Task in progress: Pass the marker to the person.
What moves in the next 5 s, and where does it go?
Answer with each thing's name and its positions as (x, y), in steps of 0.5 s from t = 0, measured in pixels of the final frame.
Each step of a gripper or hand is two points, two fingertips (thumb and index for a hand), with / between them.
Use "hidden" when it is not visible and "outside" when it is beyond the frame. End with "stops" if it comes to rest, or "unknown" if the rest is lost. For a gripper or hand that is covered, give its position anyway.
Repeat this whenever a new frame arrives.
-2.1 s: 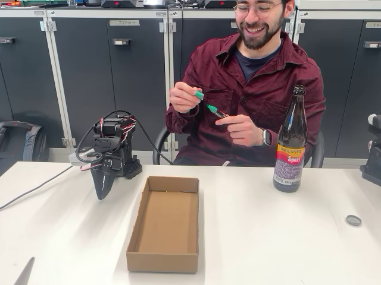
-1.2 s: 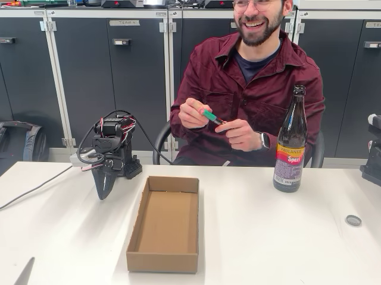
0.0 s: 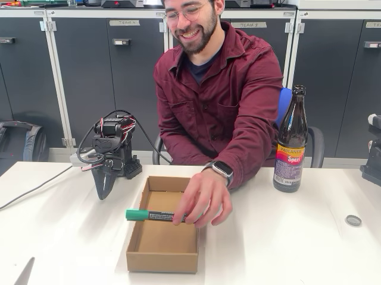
green-capped marker: (163, 217) (161, 230) (161, 237) (160, 239) stops
brown glass soda bottle: (291, 142) (291, 142) (291, 142) (291, 142) (291, 142) (291, 142) (286, 136) (259, 104) (233, 72) (229, 52) (245, 26)
hand on the left: outside outside outside (229, 164)/(232, 169) (244, 157)/(248, 162) (278, 135)/(281, 141) (257, 136)/(264, 144) (154, 123)/(162, 149) (52, 111)/(60, 154) (15, 141)/(43, 192) (12, 160)/(48, 210)
hand on the right: (184, 212)/(176, 224) (182, 226)/(173, 240) (189, 192)/(185, 206) (201, 126)/(205, 138) (272, 118)/(288, 112) (313, 125)/(334, 143) (270, 117)/(288, 119) (247, 86)/(259, 81) (224, 55)/(230, 44) (215, 37)/(221, 23) (217, 21)/(231, 5)
gripper: (103, 201)/(103, 201) (103, 201)/(103, 201) (104, 201)/(104, 201) (104, 196)/(104, 196) (99, 177)/(99, 177) (97, 206)/(97, 206) (105, 199)/(105, 199) (141, 207)/(141, 207) (163, 214)/(163, 214) (155, 226)/(155, 227) (148, 233)/(146, 235)

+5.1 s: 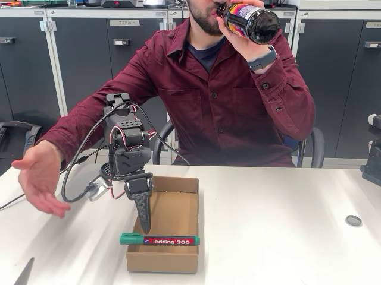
green-capped marker: (160, 240) (160, 240) (160, 240) (160, 240) (160, 240) (158, 228) (146, 174) (116, 147) (62, 145) (60, 147) (64, 143)
brown glass soda bottle: (248, 21) (258, 9) (266, 12) (266, 32) (240, 64) (228, 73) (223, 74) (218, 76) (213, 76) (210, 76) (209, 77)
hand on the left: (12, 164)/(49, 213) (24, 160)/(48, 211) (20, 157)/(51, 207) (15, 158)/(55, 200) (14, 157)/(55, 199) (14, 157)/(55, 199) (13, 157)/(54, 197) (10, 153)/(50, 192) (9, 155)/(48, 190) (33, 160)/(53, 182) (89, 130)/(71, 159)
hand on the right: (218, 18)/(233, 1) (225, 8)/(240, 0) (233, 8)/(248, 0) (235, 21)/(248, 5) (217, 49)/(229, 33) (210, 58)/(220, 45) (207, 58)/(215, 45) (203, 61)/(210, 49) (201, 61)/(205, 50) (199, 62)/(203, 50) (198, 61)/(202, 50)
gripper: (148, 233)/(147, 235) (155, 232)/(154, 235) (152, 238)/(151, 242) (150, 240)/(149, 244) (149, 244)/(147, 247) (149, 241)/(149, 242) (139, 175)/(139, 173) (108, 151)/(108, 149) (47, 144)/(45, 142) (53, 145)/(51, 144) (56, 141)/(54, 139)

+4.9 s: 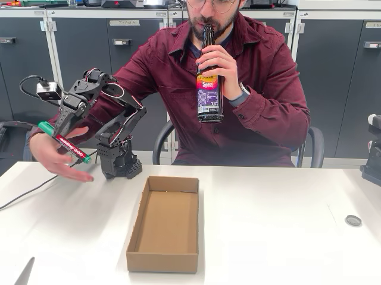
green-capped marker: (64, 142) (64, 143) (61, 140) (59, 139) (51, 146) (43, 153) (28, 158) (21, 83) (98, 56) (132, 76) (166, 96)
brown glass soda bottle: (210, 77) (208, 77) (207, 77) (207, 77) (206, 77) (206, 77) (208, 74) (213, 66) (223, 54) (235, 39) (247, 24)
hand on the left: (88, 129)/(72, 159) (90, 134)/(69, 159) (90, 134)/(85, 148) (81, 137)/(90, 144) (74, 148)/(83, 153) (68, 160)/(75, 163) (45, 165)/(55, 162) (27, 87)/(22, 89) (100, 57)/(94, 63) (135, 75)/(136, 83) (170, 93)/(178, 103)
hand on the right: (198, 61)/(202, 50) (197, 61)/(201, 50) (196, 61)/(200, 50) (196, 62)/(200, 51) (196, 62)/(200, 51) (196, 62)/(199, 51) (199, 60)/(202, 49) (206, 54)/(210, 41) (215, 43)/(221, 30) (225, 34)/(230, 19) (234, 26)/(240, 9)
gripper: (56, 141)/(55, 139) (56, 143)/(54, 141) (52, 139)/(50, 137) (50, 138)/(48, 136) (32, 146)/(30, 145) (31, 147)/(21, 140) (28, 145)/(19, 137) stops

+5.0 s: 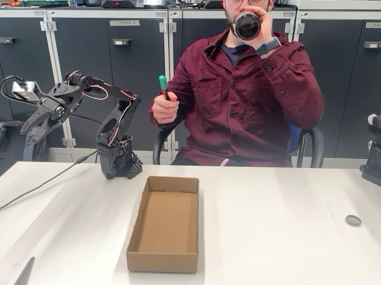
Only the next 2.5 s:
green-capped marker: (166, 96) (168, 102) (171, 105) (179, 116) (184, 124) (186, 126)
brown glass soda bottle: (247, 24) (255, 17) (253, 27) (250, 53) (273, 85) (296, 118)
hand on the left: (170, 93)/(178, 103) (172, 98)/(180, 109) (174, 101)/(183, 112) (182, 111)/(190, 124) (188, 119)/(195, 130) (190, 121)/(196, 132)
hand on the right: (234, 26)/(240, 9) (237, 22)/(244, 5) (238, 24)/(244, 9) (241, 38)/(246, 26) (261, 69)/(273, 63) (282, 99)/(300, 96)

